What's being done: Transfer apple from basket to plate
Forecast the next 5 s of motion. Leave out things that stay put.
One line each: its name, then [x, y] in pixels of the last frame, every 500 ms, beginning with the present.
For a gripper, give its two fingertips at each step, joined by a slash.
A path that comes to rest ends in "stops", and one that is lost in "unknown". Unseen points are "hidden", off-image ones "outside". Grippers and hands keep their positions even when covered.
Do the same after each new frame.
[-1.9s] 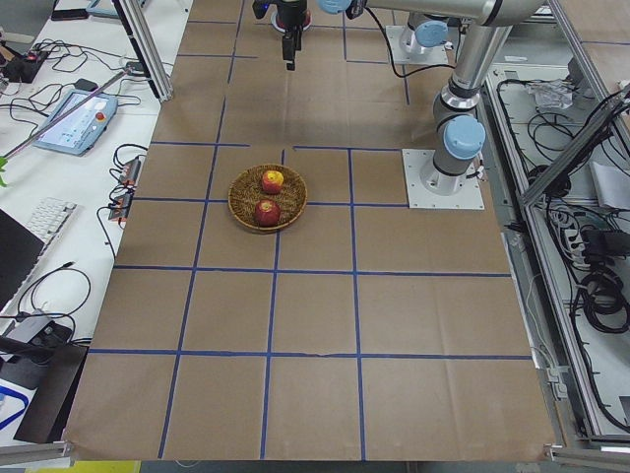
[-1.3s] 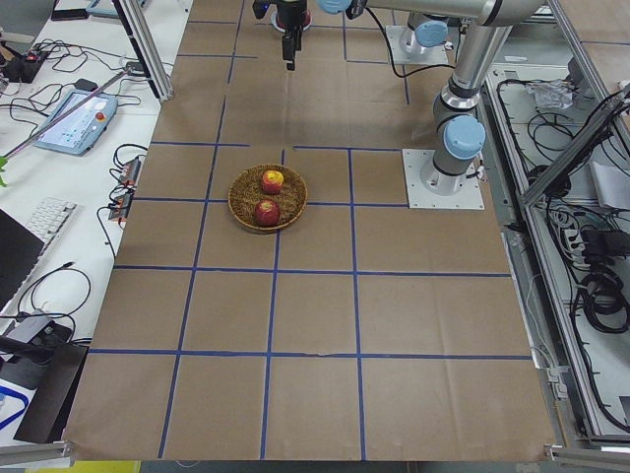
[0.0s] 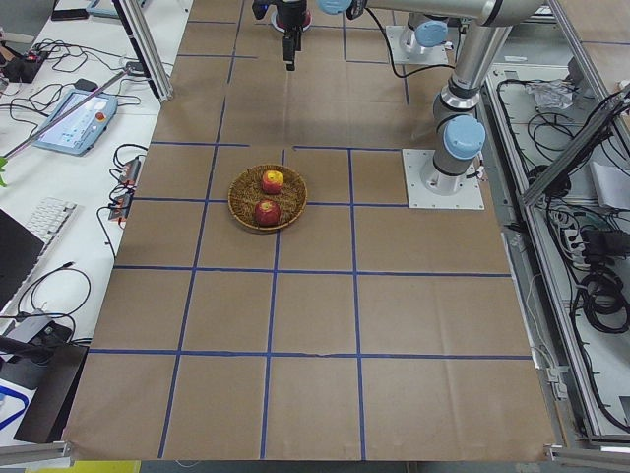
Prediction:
red-yellow apple: [273, 181] [273, 181] [273, 181] [273, 181] [273, 181] [273, 181] [273, 181] [273, 181] [273, 175] [269, 145] [266, 115]
robot's left gripper: [291, 72]/[297, 53] [291, 72]/[297, 53] [291, 72]/[297, 54] [291, 80]/[296, 61] [284, 121]/[292, 102] [275, 172]/[284, 151] [276, 191]/[285, 170] [276, 195]/[283, 176] [274, 192]/[279, 179] [272, 168]/[275, 158] [271, 120]/[272, 110]

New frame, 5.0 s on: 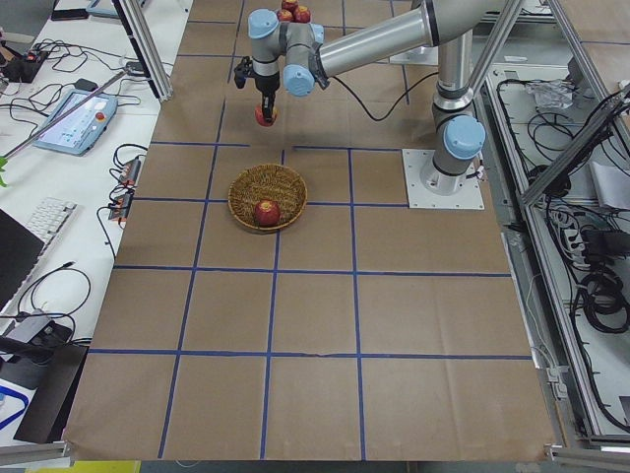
red-yellow apple: [266, 114] [271, 104] [276, 95] [280, 90] [282, 91] [282, 92] [282, 92] [282, 92] [282, 92] hidden hidden
robot's left gripper: [271, 119]/[272, 110] [275, 98]/[277, 89] [280, 98]/[282, 90] [284, 99]/[286, 90] [283, 97]/[286, 82] [280, 81]/[283, 64] [286, 81]/[290, 62] stops
robot's right gripper: outside outside outside outside outside outside [294, 5]/outside [283, 46]/[286, 32] [278, 85]/[282, 70] [279, 100]/[283, 85] [280, 94]/[282, 86]

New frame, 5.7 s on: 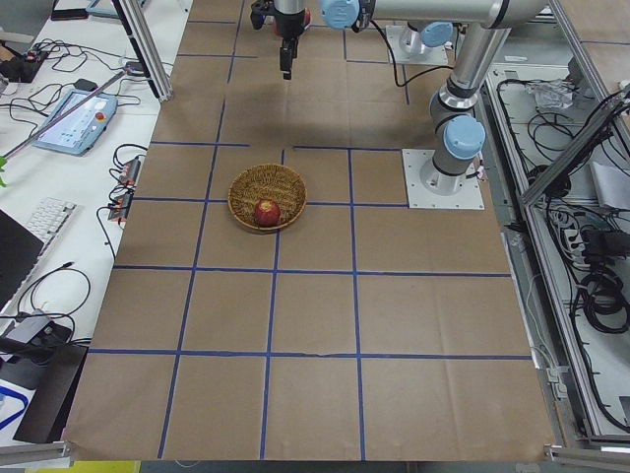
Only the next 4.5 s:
robot's right gripper: [284, 26]/[284, 18] outside outside [290, 3]/outside [291, 4]/outside outside outside outside stops

